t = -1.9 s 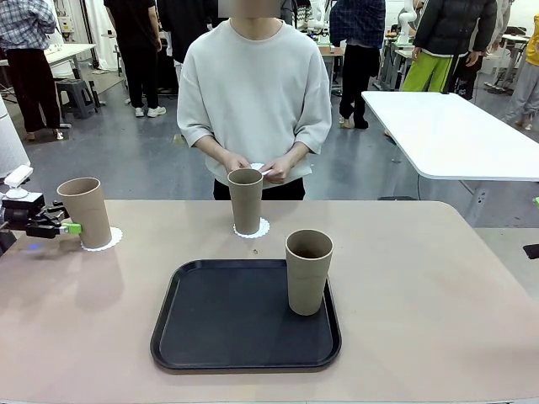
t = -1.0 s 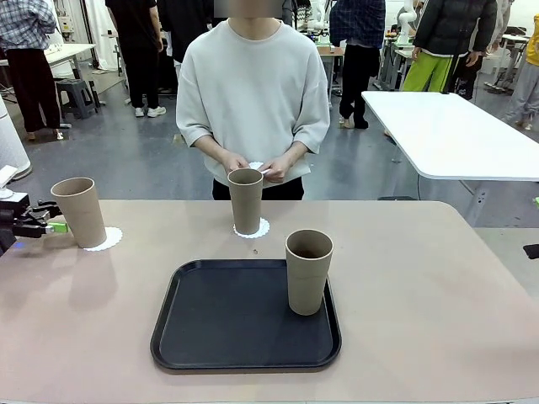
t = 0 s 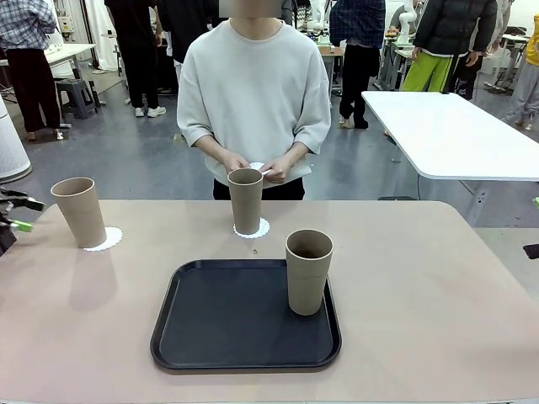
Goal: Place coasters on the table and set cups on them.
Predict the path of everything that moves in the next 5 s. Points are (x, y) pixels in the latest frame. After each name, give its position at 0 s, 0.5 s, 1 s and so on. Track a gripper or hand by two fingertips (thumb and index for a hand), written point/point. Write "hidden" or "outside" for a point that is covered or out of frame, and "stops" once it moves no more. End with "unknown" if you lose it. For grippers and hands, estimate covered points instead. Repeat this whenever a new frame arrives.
robot's left gripper: (30, 226)/(42, 206) outside outside outside/(17, 186) outside/(20, 208) outside/(20, 202) outside/(13, 211) outside outside outside outside

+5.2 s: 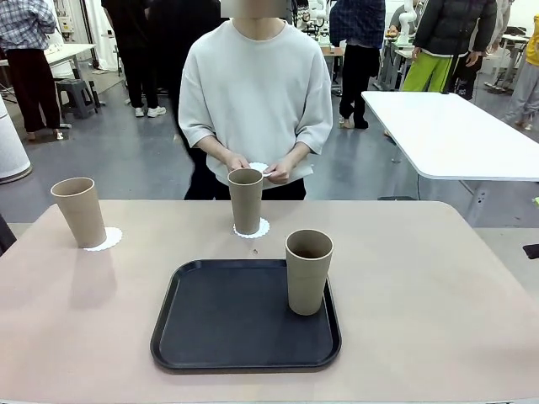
white scalloped coaster: (258, 171) (312, 188) (366, 205) (380, 216) (393, 227) (407, 238) stops
hand on the left: (249, 167)/(248, 175) (248, 167)/(244, 176) (248, 167)/(241, 177) (245, 173)/(239, 183) (241, 178)/(237, 189) (238, 183)/(236, 194) (236, 184)/(234, 196) (234, 184)/(231, 196) (223, 196)/(219, 206) (204, 203)/(200, 213) (202, 205)/(199, 215)
hand on the right: (264, 172)/(267, 177) (316, 185)/(323, 186) (368, 198)/(378, 196) (332, 194)/(339, 197) (296, 190)/(300, 197) (260, 187)/(261, 198) (258, 185)/(258, 196) (255, 184)/(254, 195) (262, 195)/(264, 205) (292, 202)/(294, 212) (298, 204)/(300, 214)
robot's right gripper: (530, 250)/outside (530, 250)/outside (530, 250)/outside (530, 250)/outside (530, 250)/outside outside/(530, 201) (470, 160)/(448, 155) (423, 209)/(409, 228) (423, 212)/(410, 233) (391, 223)/(395, 253) (362, 237)/(374, 267)

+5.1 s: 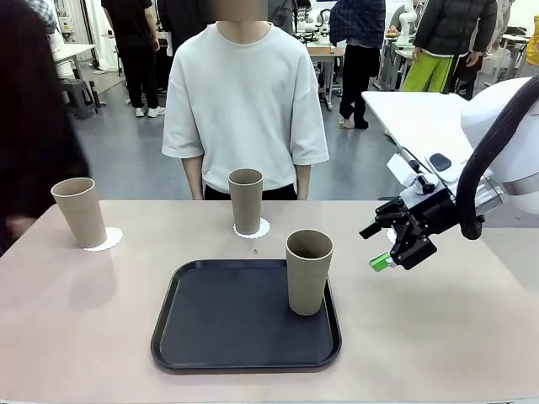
robot's right gripper: (364, 236)/(374, 266) (363, 239)/(374, 268) (349, 246)/(359, 274) (338, 259)/(350, 287) (329, 258)/(341, 287) (327, 254)/(337, 280) (326, 261)/(338, 288) (322, 265)/(335, 294) (323, 260)/(332, 287) (323, 253)/(333, 282) (323, 251)/(333, 278)

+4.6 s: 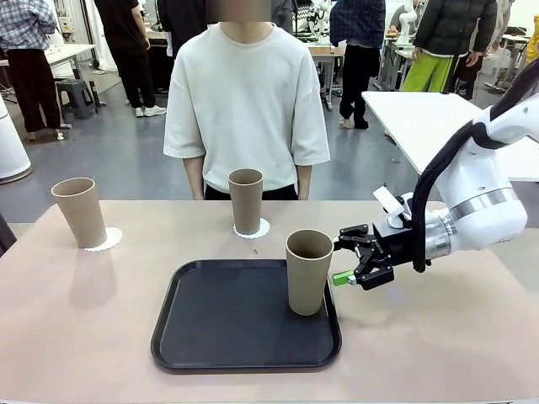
tall brown cup: (308, 270) (308, 270) (308, 270) (307, 270) (305, 270) (303, 270) (301, 270) (303, 260) (323, 214) (336, 182) (346, 166)
robot's right gripper: (324, 251)/(334, 280) (322, 250)/(331, 278) (317, 253)/(326, 281) (312, 256)/(321, 285) (304, 261)/(314, 289) (299, 266)/(309, 294) (290, 278)/(294, 289) (290, 271)/(299, 294) (311, 216)/(321, 239) (325, 183)/(334, 205) (328, 181)/(337, 202)

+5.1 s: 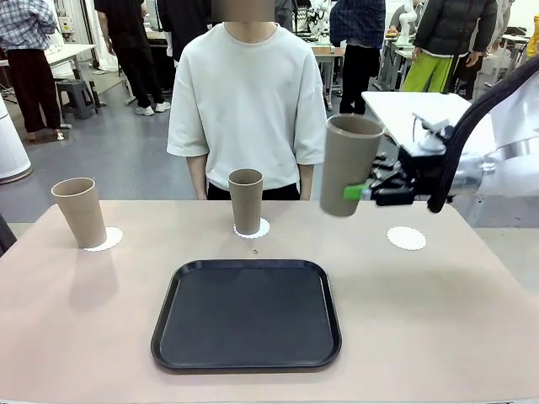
tall brown cup: (349, 163) (407, 151) (444, 144) (444, 146) (434, 169) (422, 187) (419, 193) (416, 199) (417, 203) (416, 206) (415, 209)
robot's right gripper: (336, 170)/(346, 190) (403, 146)/(412, 159) (432, 150)/(442, 163) (430, 151)/(441, 164) (422, 176)/(431, 188) (412, 192)/(419, 205) (409, 201)/(416, 213) (408, 204)/(415, 215) (407, 206)/(416, 218) (407, 209)/(416, 221) (404, 212)/(414, 224)

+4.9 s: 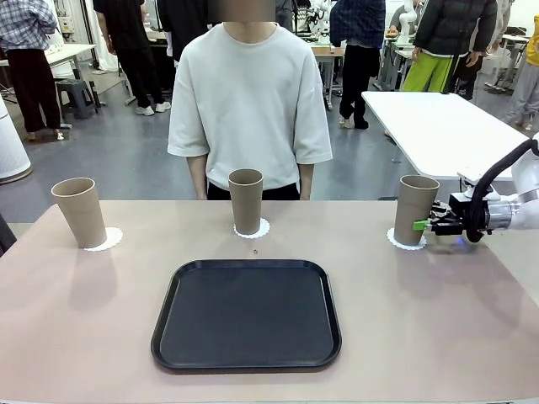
robot's right gripper: (404, 212)/(414, 224) (405, 214)/(418, 228) (407, 218)/(421, 233) (413, 217)/(425, 232) (441, 205)/(447, 220) (485, 191)/(490, 210) (503, 183)/(520, 212) (497, 168)/(514, 202) (495, 166)/(514, 200) (496, 166)/(515, 201) (502, 145)/(491, 176)

